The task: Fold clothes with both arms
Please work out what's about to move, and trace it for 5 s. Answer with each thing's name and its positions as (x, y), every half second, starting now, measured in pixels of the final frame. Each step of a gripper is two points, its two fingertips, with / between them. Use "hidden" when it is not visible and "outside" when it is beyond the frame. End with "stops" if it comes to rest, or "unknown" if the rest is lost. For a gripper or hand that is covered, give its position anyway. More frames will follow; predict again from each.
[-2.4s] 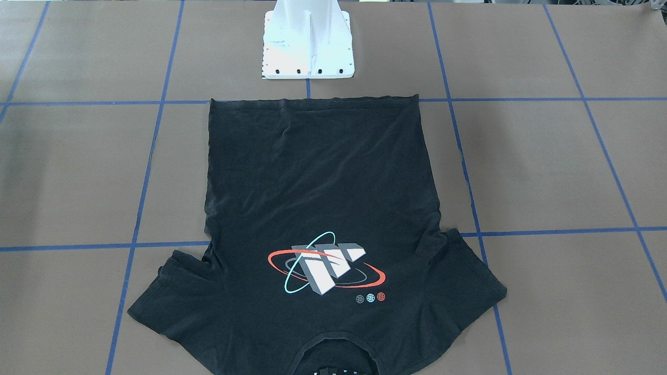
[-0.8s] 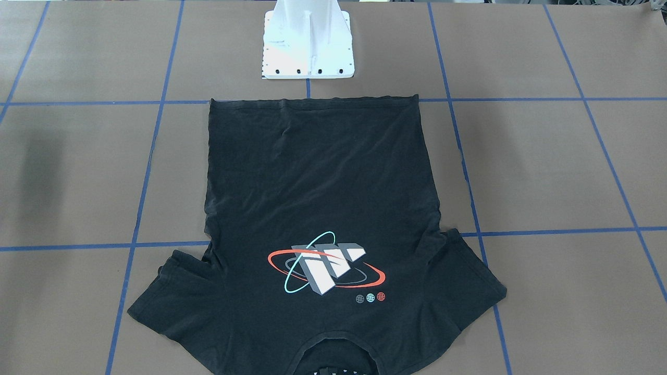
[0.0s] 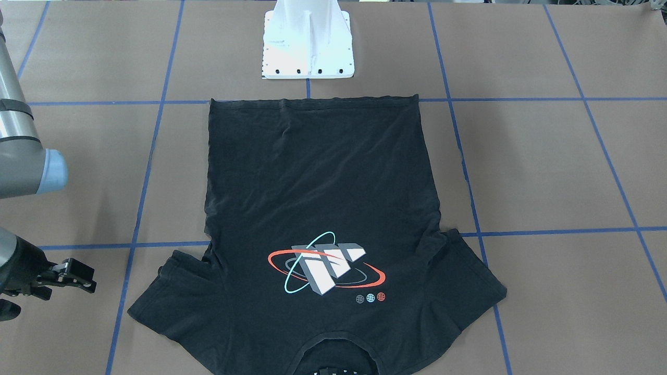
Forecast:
robot's left gripper: outside outside outside outside outside outside outside outside outside outside outside/(626, 181)
robot's right gripper: (93, 288)/(52, 295) (119, 298)/(80, 301) (132, 303)/(96, 306) (140, 311)/(106, 314) (145, 312)/(115, 315) (133, 314)/(131, 315) (159, 306)/(158, 306) (224, 292)/(224, 292) (272, 292)/(272, 292) (281, 295)/(280, 295) (293, 280)/(266, 280)

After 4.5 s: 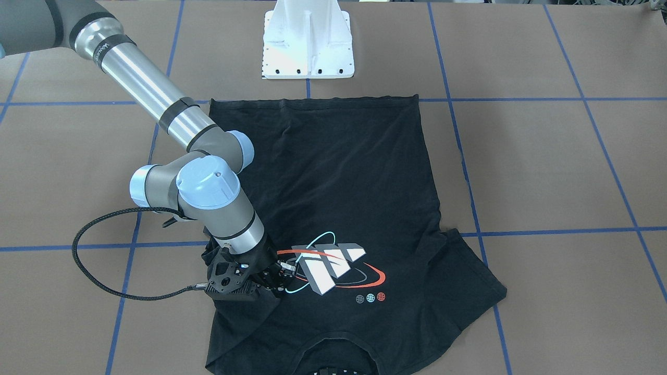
robot's left gripper: outside outside/(634, 178) (611, 247)/(568, 230) (559, 289)/(524, 277) (539, 291)/(511, 282) (530, 292)/(505, 285) (514, 296)/(492, 291) (509, 295)/(494, 292) (510, 295)/(496, 292) (504, 294)/(500, 293) (487, 287)/(487, 286)
robot's right gripper: (281, 295)/(280, 295) (292, 283)/(268, 284) (272, 225)/(236, 231) (233, 186)/(199, 193) (225, 179)/(192, 187) stops

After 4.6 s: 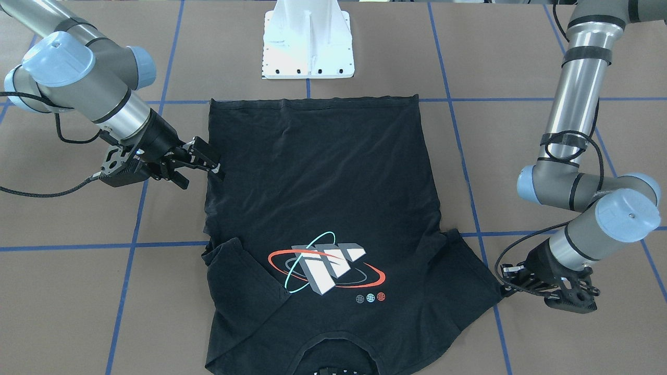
robot's left gripper: (502, 293)/(501, 293) (482, 283)/(482, 283) (437, 280)/(437, 280) (410, 291)/(409, 291) (399, 292)/(398, 292) (400, 282)/(374, 280) (412, 233)/(379, 224) (431, 210)/(400, 200) (437, 212)/(406, 204) (440, 218)/(409, 210) (440, 218)/(409, 211)
robot's right gripper: (222, 180)/(189, 187) (223, 179)/(190, 186) (222, 181)/(189, 187) (220, 186)/(187, 192) (219, 191)/(186, 196) (219, 192)/(186, 196) (230, 184)/(201, 179) (246, 131)/(220, 119) (238, 98)/(218, 86) (222, 103)/(207, 91) (219, 104)/(206, 93)

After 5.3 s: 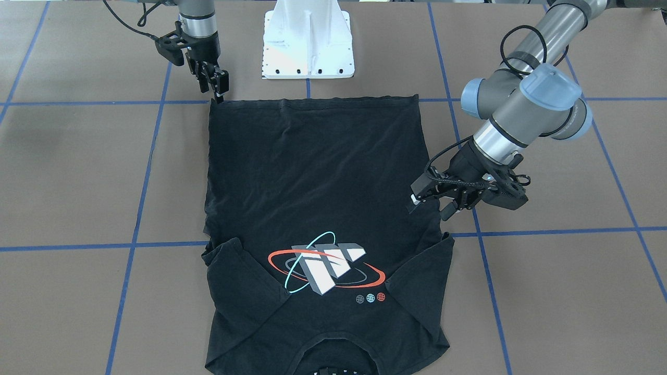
black printed T-shirt: (324, 241) (324, 241) (324, 241) (323, 240) (320, 237) (316, 234) stops
robot's left gripper: (440, 219)/(409, 212) (440, 220)/(409, 213) (442, 221)/(410, 215) (442, 222)/(411, 216) (430, 208)/(400, 201) (416, 145)/(390, 137) (410, 107)/(385, 105) (413, 87)/(388, 90) (415, 83)/(395, 87) stops
robot's right gripper: (220, 104)/(206, 93) (220, 105)/(206, 95) (219, 106)/(207, 98) (213, 104)/(211, 103) (204, 102)/(204, 102) (202, 90)/(202, 90) (200, 81)/(200, 81) stops

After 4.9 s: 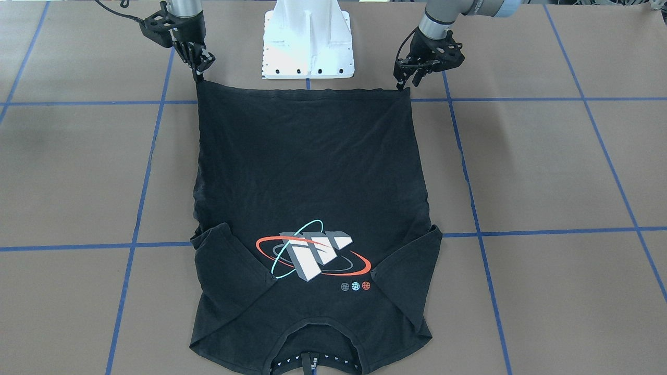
black printed T-shirt: (313, 231) (313, 231) (313, 231) (312, 226) (311, 220) (311, 225) (312, 238) (312, 253) (312, 266) (314, 267) (318, 268)
robot's left gripper: (413, 87)/(398, 91) (411, 89)/(400, 92) (409, 90)/(401, 92) (403, 88)/(403, 88) (396, 63)/(396, 63) (394, 50)/(394, 50) (423, 111)/(422, 111) (455, 168)/(455, 168) (456, 199)/(455, 199) (467, 246)/(467, 246) (479, 268)/(478, 268)
robot's right gripper: (200, 82)/(200, 82) (199, 82)/(199, 82) (200, 82)/(200, 82) (200, 82)/(199, 82) (199, 72)/(199, 72) (198, 67)/(198, 67) (190, 127)/(190, 127) (150, 187)/(150, 187) (153, 225)/(153, 225) (172, 268)/(171, 268) (178, 290)/(178, 290)

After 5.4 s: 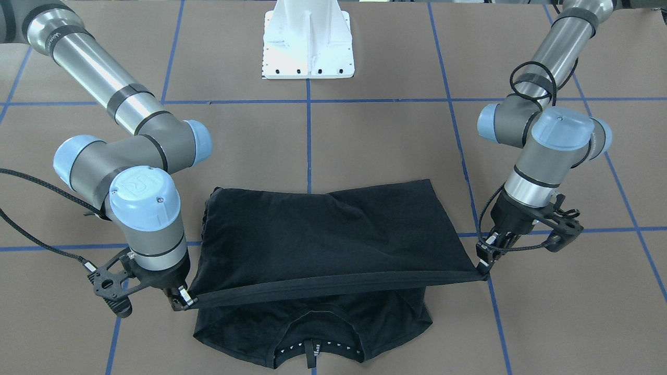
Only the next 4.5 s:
robot's left gripper: (482, 272)/(481, 273) (485, 280)/(485, 280) (489, 282)/(488, 283) (507, 279)/(489, 292) (506, 275)/(484, 291) (503, 271)/(482, 285) (503, 270)/(481, 285) (502, 270)/(481, 284) stops
robot's right gripper: (176, 301)/(176, 301) (185, 311)/(185, 311) (188, 318)/(187, 317) (191, 308)/(178, 294) (210, 237)/(193, 224) (226, 205)/(210, 194) (226, 202)/(213, 193) (219, 199)/(214, 196) (214, 193)/(214, 193) (198, 157)/(198, 157)

